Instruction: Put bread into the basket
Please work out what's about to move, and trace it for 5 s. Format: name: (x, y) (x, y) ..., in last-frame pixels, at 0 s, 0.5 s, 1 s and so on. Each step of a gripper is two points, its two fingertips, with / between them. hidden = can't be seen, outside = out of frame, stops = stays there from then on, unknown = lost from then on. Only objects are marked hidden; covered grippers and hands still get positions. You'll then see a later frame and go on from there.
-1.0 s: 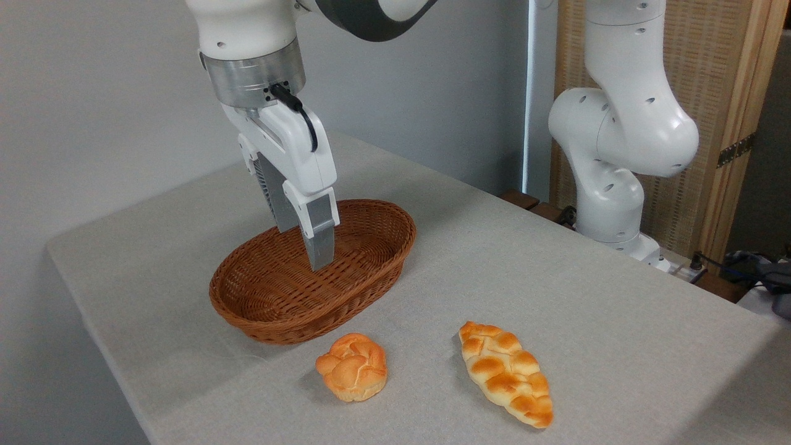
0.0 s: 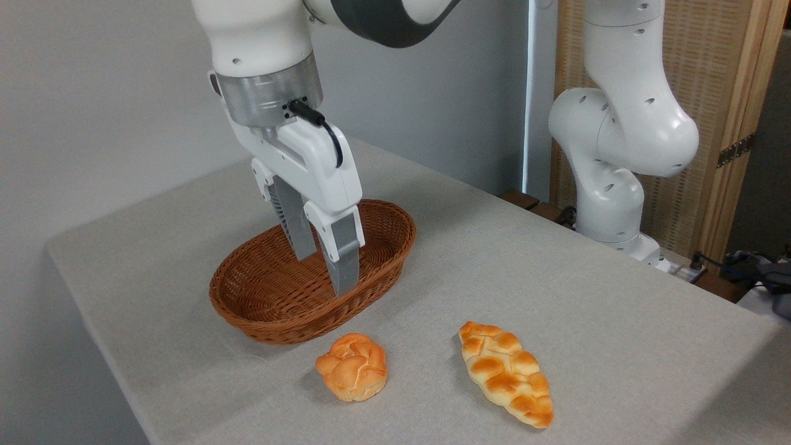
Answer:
round bread roll: (353, 367) (353, 367) (353, 367) (353, 367) (353, 367) (353, 367) (352, 367) (351, 368) (352, 369) (356, 358) (342, 311)
robot gripper: (346, 292)/(305, 258) (335, 316)/(315, 275) (332, 330)/(321, 284) (325, 339)/(326, 292) (341, 356)/(370, 305) (331, 376)/(368, 328) (340, 388)/(376, 341) (342, 392)/(376, 348) (346, 388)/(372, 350) (354, 369)/(371, 339) (342, 317)/(350, 295)

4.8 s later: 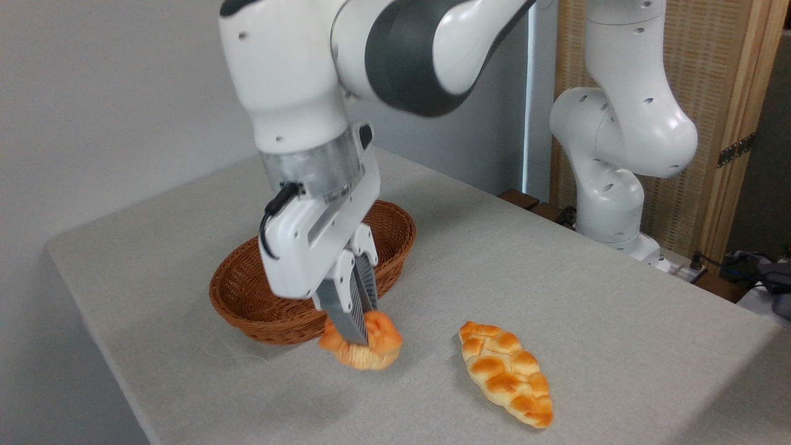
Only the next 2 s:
round bread roll: (362, 340) (312, 269) (293, 240) (295, 258) (306, 253)
robot gripper: (362, 345)/(373, 320) (313, 275)/(315, 256) (295, 246)/(293, 229) (294, 244)/(287, 220) (296, 252)/(287, 221)

